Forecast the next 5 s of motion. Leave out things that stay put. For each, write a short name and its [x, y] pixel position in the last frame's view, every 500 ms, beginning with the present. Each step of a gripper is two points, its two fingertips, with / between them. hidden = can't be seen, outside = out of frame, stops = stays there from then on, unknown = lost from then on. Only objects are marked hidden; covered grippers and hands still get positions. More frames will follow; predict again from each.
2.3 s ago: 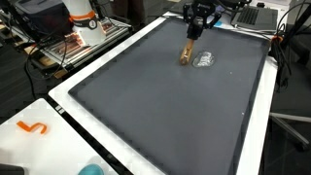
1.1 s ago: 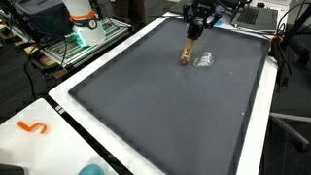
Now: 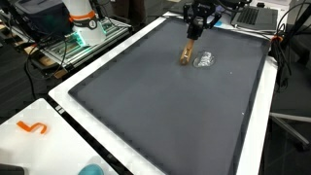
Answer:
wooden hand roller: [188, 49] [189, 49] [195, 44] [202, 35] [208, 28] [213, 24] [215, 23] [217, 23] [218, 23] stops
gripper: [199, 36]/[188, 33] [199, 36]/[189, 33] [205, 30]/[194, 28] [214, 14]/[202, 12] [220, 5]/[208, 4] outside outside outside/[215, 1] outside/[215, 3] [227, 1]/[215, 4] [226, 3]/[215, 6]

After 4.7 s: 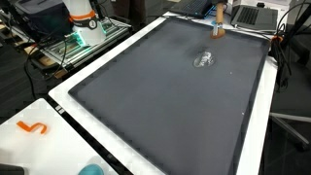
wooden hand roller: [218, 25] [218, 26] [221, 26] [224, 26] [227, 25] [230, 25] [233, 25] [234, 24] [231, 26] [228, 30] [221, 34]
gripper: [227, 2]/[215, 4] [226, 4]/[214, 6] [229, 3]/[217, 6] [233, 2]/[220, 5] [236, 1]/[223, 4] outside/[227, 1] outside outside outside [233, 6]/[218, 5] [220, 16]/[207, 14]

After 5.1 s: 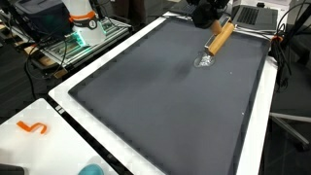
wooden hand roller: [219, 35] [213, 39] [207, 42] [203, 45] [203, 44] [203, 43] [203, 42] [202, 41] [203, 39] [204, 36] [206, 32]
gripper: [217, 18]/[204, 16] [207, 26]/[195, 24] [201, 30]/[189, 28] [196, 34]/[185, 32] [196, 35]/[185, 33] [198, 31]/[187, 29] [200, 28]/[189, 27] [200, 26]/[189, 25] [202, 23]/[190, 23] [207, 17]/[195, 17] [213, 8]/[199, 10]

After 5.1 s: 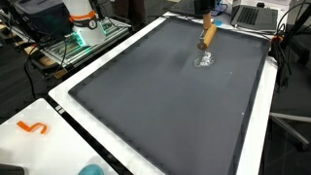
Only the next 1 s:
wooden hand roller: [207, 32] [207, 23] [209, 14]
gripper: [213, 7]/[200, 8] outside outside

